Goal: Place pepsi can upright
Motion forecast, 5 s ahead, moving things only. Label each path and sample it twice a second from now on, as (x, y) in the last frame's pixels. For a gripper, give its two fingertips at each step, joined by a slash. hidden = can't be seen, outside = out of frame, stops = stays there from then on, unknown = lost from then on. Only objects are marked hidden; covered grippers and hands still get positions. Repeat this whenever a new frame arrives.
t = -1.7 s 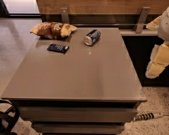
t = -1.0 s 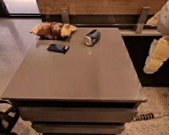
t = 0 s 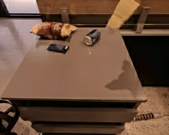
robot gripper with yellow fingers: (109, 32)/(130, 0) (99, 30)/(134, 11) (95, 27)/(135, 13) (93, 22)/(134, 12) (90, 16)/(133, 16) (84, 15)/(126, 21) (81, 14)/(120, 24) (80, 15)/(117, 27) (81, 18)/(116, 30) (82, 22)/(115, 32) (82, 23)/(113, 34)

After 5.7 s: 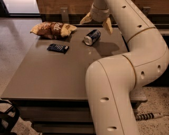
robot gripper with yellow fingers: (80, 24)/(111, 34) (80, 25)/(110, 36) (81, 27)/(110, 37) (81, 28)/(110, 39) (82, 30)/(110, 41) (82, 31)/(109, 43) (82, 33)/(109, 45) (84, 34)/(105, 44) (87, 35)/(102, 43) (88, 36)/(99, 42) (88, 35)/(99, 42)

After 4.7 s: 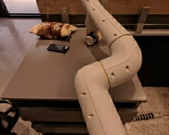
blue pepsi can: (93, 37) (95, 35) (101, 31) (103, 29) (105, 27) (103, 30) (101, 34) (101, 36) (102, 37) (105, 35) (110, 32)
robot gripper with yellow fingers: (87, 35)/(98, 42) (90, 34)/(101, 40) (96, 30)/(108, 36) (98, 27)/(110, 34) (99, 25)/(111, 32) (98, 27)/(110, 35) (96, 32)/(108, 40) (96, 34)/(108, 42) (97, 35)/(110, 43) (99, 33)/(112, 41) (102, 31)/(117, 37)

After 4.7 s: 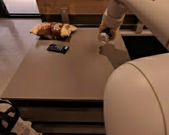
blue pepsi can: (106, 34) (112, 32) (114, 29) (113, 26) (111, 23) (110, 22) (110, 20) (112, 21) (111, 23) (107, 25) (102, 26)
robot gripper with yellow fingers: (100, 32)/(113, 40) (104, 31)/(119, 36) (105, 29)/(121, 33) (105, 26)/(120, 29) (102, 24)/(117, 24) (102, 23)/(117, 23) (102, 21)/(115, 19) (104, 22)/(117, 19) (104, 25)/(115, 20) (100, 27)/(111, 21) (95, 27)/(106, 22)

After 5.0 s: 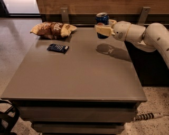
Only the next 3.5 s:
blue pepsi can: (102, 26) (100, 29) (98, 33) (99, 37) stops
robot gripper with yellow fingers: (95, 27)/(106, 22) (93, 31)/(104, 26) (91, 35)/(101, 30) (92, 38)/(102, 34) (93, 40)/(103, 35) (92, 40)/(103, 35) (91, 40)/(102, 35) (91, 40)/(102, 35)

